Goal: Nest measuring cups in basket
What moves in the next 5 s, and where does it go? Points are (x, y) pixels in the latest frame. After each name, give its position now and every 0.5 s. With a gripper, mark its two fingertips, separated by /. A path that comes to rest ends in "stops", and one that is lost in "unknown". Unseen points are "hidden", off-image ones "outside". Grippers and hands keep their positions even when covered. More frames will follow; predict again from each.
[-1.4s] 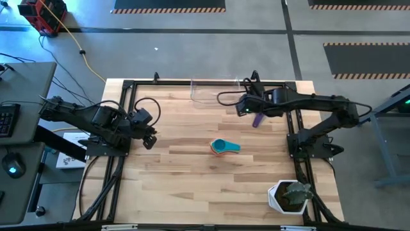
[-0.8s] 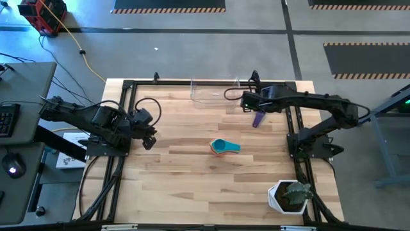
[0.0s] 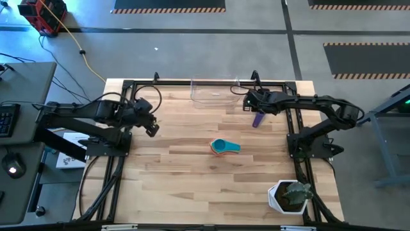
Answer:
purple measuring cup: (260, 116) (260, 116) (260, 116) (258, 115) (253, 112) (244, 112) (233, 122) (225, 139) (225, 144) hidden hidden
robot's right gripper: (255, 106)/(260, 107) (255, 110)/(259, 110) (256, 109)/(259, 110) (256, 110)/(257, 110) (252, 106)/(252, 106) (239, 106)/(239, 106) (224, 126)/(224, 126) (220, 144)/(219, 144) (218, 150)/(218, 150) stops

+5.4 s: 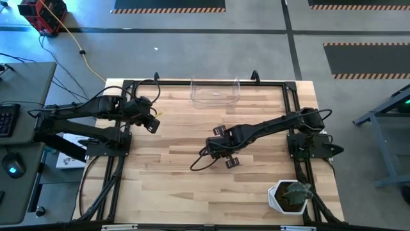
robot's left gripper: (154, 120)/(156, 121) (154, 121)/(156, 123) (162, 128)/(163, 130) (167, 135)/(167, 137) (164, 136)/(163, 138) stops
robot's right gripper: (221, 150)/(220, 148) (218, 146)/(217, 144) (208, 141)/(208, 139) (205, 135)/(205, 133) (204, 133)/(205, 131) (209, 132)/(211, 129) (214, 134)/(215, 132) (220, 138)/(221, 136) (225, 138)/(226, 136) (236, 134)/(237, 129) (240, 138)/(242, 126)

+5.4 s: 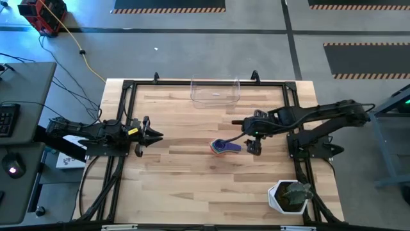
purple measuring cup: (226, 146) (226, 146) (226, 146) (226, 146) (226, 145) (225, 142) (225, 140) (223, 138) (219, 134) (215, 109) (216, 87)
teal measuring cup: (225, 147) (225, 147) (225, 147) (225, 147) (225, 146) (224, 143) (224, 141) (222, 139) (217, 135) (213, 110) (214, 89)
coral measuring cup: (223, 148) (223, 148) (223, 148) (223, 148) (223, 148) (223, 146) (222, 144) (221, 141) (216, 137) (211, 113) (211, 91)
robot's right gripper: (244, 142)/(247, 130) (238, 146)/(241, 130) (234, 151)/(236, 136) (232, 155)/(233, 140) (233, 153)/(234, 142) (233, 149)/(234, 142) (232, 146)/(233, 142) (232, 147)/(233, 142) (226, 143)/(227, 138) (220, 120)/(221, 115) (220, 93)/(222, 90)

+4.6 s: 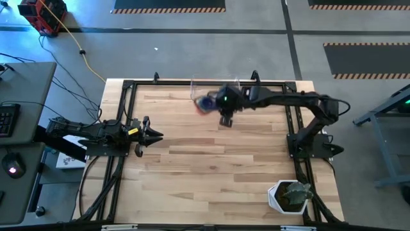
purple measuring cup: (214, 103) (216, 83) (216, 89) (215, 92) stops
teal measuring cup: (213, 104) (215, 85) (215, 91) (214, 93) stops
coral measuring cup: (210, 107) (211, 87) (212, 94) stops
robot's right gripper: (219, 112)/(220, 108) (220, 93)/(221, 89) (220, 100)/(222, 97) (220, 100)/(223, 96) (219, 98)/(222, 93) (218, 99)/(221, 94) (232, 119)/(233, 112) (251, 128)/(251, 121) (254, 132)/(254, 125) stops

